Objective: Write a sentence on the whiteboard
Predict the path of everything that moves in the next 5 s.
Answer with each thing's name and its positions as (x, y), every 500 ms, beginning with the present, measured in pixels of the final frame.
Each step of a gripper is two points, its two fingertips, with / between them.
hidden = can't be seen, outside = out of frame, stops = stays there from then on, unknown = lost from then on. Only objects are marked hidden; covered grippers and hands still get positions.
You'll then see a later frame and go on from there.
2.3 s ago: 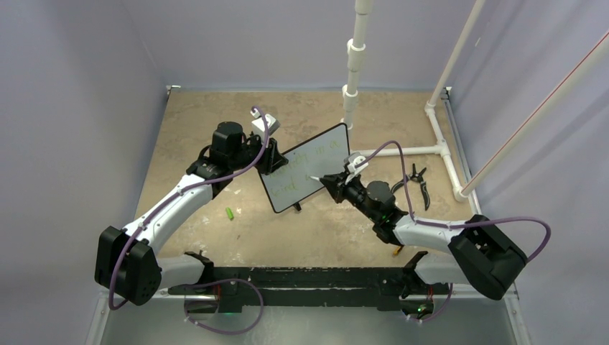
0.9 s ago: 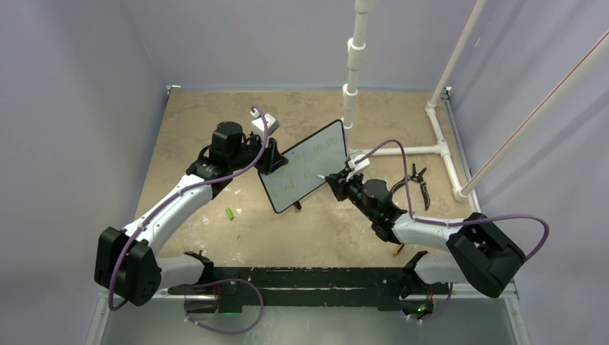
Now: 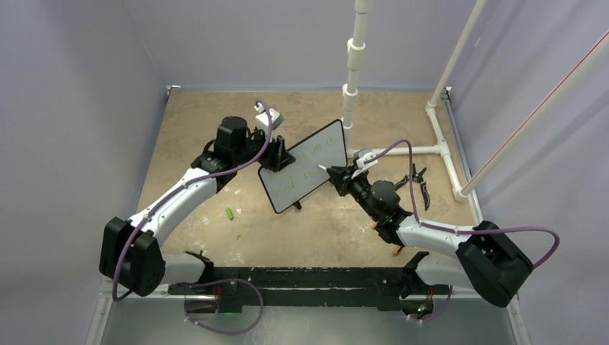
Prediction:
robot's left gripper: (285, 150)/(295, 158) (297, 148)/(303, 153) stops

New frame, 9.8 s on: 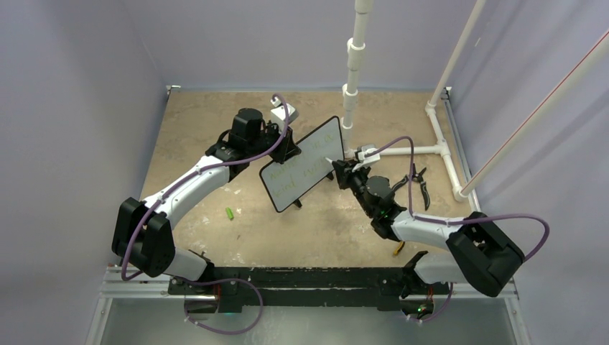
white marker: (335, 164) (336, 165) (335, 164) (334, 167) (335, 169) (335, 162) (335, 160) (335, 161) (336, 163) (343, 162) (351, 161)
robot's left gripper: (299, 149)/(301, 151) (300, 149)/(301, 151) (299, 149)/(301, 151) (299, 149)/(300, 150) (299, 149)/(300, 150) (299, 149)/(300, 150) (299, 149)/(300, 150) (298, 149)/(300, 150) (298, 148)/(299, 150) (294, 145)/(304, 154) (302, 133)/(317, 146)
robot's right gripper: (334, 161)/(336, 160) (335, 161)/(336, 161) (333, 160)/(335, 159) (333, 167)/(334, 167) (334, 165)/(335, 164) (334, 158)/(335, 157) (333, 156)/(335, 156) (334, 161)/(335, 161) (335, 159)/(336, 159) (344, 154)/(346, 154) (358, 156)/(360, 156)

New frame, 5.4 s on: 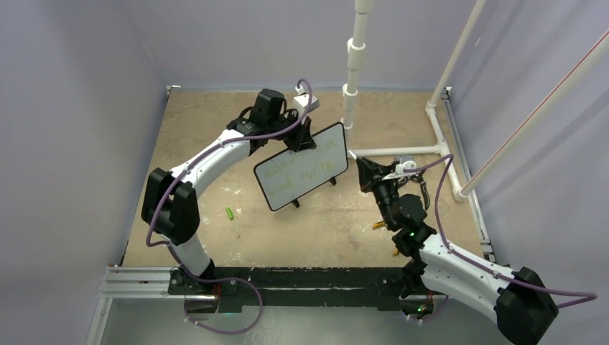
white marker: (358, 160) (346, 170) (339, 179) (336, 179) (335, 178) (336, 175) (338, 172) (341, 171) (342, 178) stops
robot's right gripper: (359, 158)/(361, 157) (347, 167)/(349, 166) (335, 181)/(336, 180) (335, 174)/(337, 174) (333, 174)/(335, 173) (334, 173)/(336, 172) (337, 169)/(339, 168) (341, 166)/(343, 165) (342, 175)/(343, 174) stops

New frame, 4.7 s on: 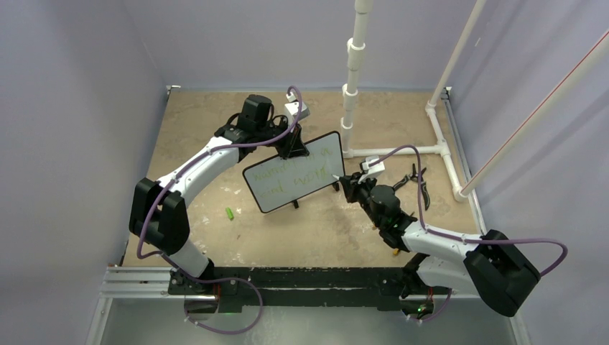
white marker: (343, 180) (346, 175) (350, 171) (357, 171) (360, 170) (363, 170) (365, 171) (365, 171) (365, 171) (363, 171) (358, 168)
robot's left gripper: (309, 152)/(310, 154) (309, 152)/(310, 153) (314, 148)/(315, 149) (306, 142)/(319, 154) (269, 122)/(291, 132) (218, 181)/(242, 175) (223, 213)/(237, 208) (226, 220)/(234, 216) (226, 218)/(232, 215) (228, 214)/(230, 213) (213, 171)/(215, 171)
robot's right gripper: (342, 176)/(343, 176) (342, 176)/(343, 175) (351, 169)/(353, 169) (358, 168)/(360, 168) (361, 169)/(363, 168) (363, 169)/(364, 168) (366, 168)/(368, 168) (368, 168)/(370, 168) (366, 169)/(368, 168) (366, 169)/(367, 169) (362, 165)/(363, 165)

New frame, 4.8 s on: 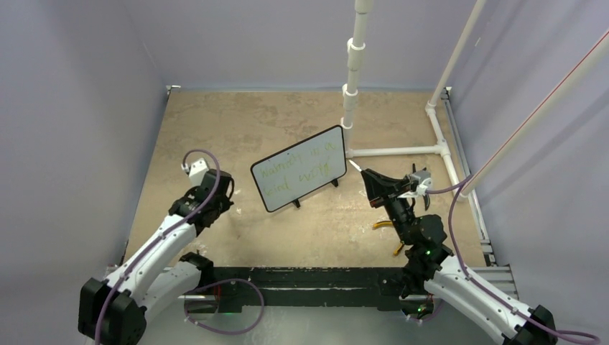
white marker: (362, 172) (351, 162) (341, 153) (332, 163) (324, 185) (321, 192) stops
green marker cap: hidden hidden (290, 187) (293, 193) (297, 204) (298, 208) stops
robot's left gripper: (220, 202)/(222, 201) (233, 135)/(236, 135) (287, 167)/(288, 168) (291, 202)/(292, 204) (295, 209)/(295, 211) (296, 212)/(297, 213) stops
robot's right gripper: (363, 170)/(365, 169) (351, 155)/(352, 154) (342, 143)/(343, 143) (323, 175)/(324, 174) (322, 185)/(322, 184) (321, 187)/(321, 186) (320, 187)/(320, 187) stops

